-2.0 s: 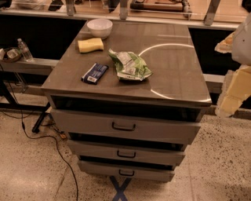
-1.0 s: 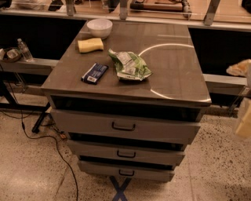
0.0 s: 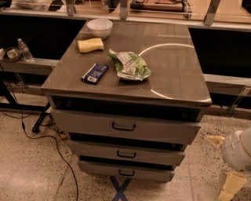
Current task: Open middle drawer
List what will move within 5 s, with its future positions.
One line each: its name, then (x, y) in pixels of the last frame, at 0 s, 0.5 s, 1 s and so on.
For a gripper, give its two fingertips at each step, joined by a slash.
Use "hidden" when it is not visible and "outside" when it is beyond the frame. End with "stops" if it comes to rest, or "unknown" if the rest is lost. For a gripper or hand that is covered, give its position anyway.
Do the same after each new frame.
robot gripper: (207, 138)/(220, 199) (200, 141)/(209, 199) (183, 143)/(189, 199) (174, 143)/(177, 196) (167, 142)/(167, 190) (165, 144)/(162, 188) (162, 146)/(158, 188) (159, 145)/(153, 185) (155, 145)/(149, 185) (150, 145)/(146, 186) (145, 148)/(143, 180)

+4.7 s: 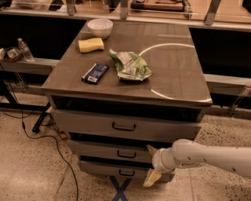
gray drawer with black handle: (125, 152) (125, 154) (125, 158) (124, 161) (124, 160) (124, 160) (124, 160) (124, 160) (124, 160) (124, 161) (124, 163)
robot gripper: (147, 146)/(145, 186) (144, 149)/(142, 177) (141, 159)/(141, 176) (141, 166)/(141, 177) (142, 164)/(143, 174) (145, 159)/(145, 172) (148, 154)/(147, 169) (149, 151)/(149, 167) (147, 156)/(147, 166) (145, 160)/(145, 165) (146, 166)/(145, 169)

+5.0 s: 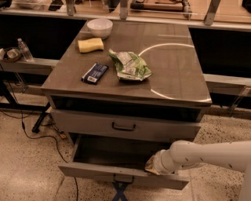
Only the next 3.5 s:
gray drawer with black handle: (124, 163) (123, 168) (122, 171) (122, 173) (121, 176) (121, 178) stops
robot gripper: (146, 166)/(145, 169) (144, 177)/(144, 181) (143, 185)/(143, 188) (143, 189)/(142, 193) (143, 196)/(144, 199) (143, 199)/(144, 199) (141, 191)/(142, 194) (139, 182)/(139, 186)

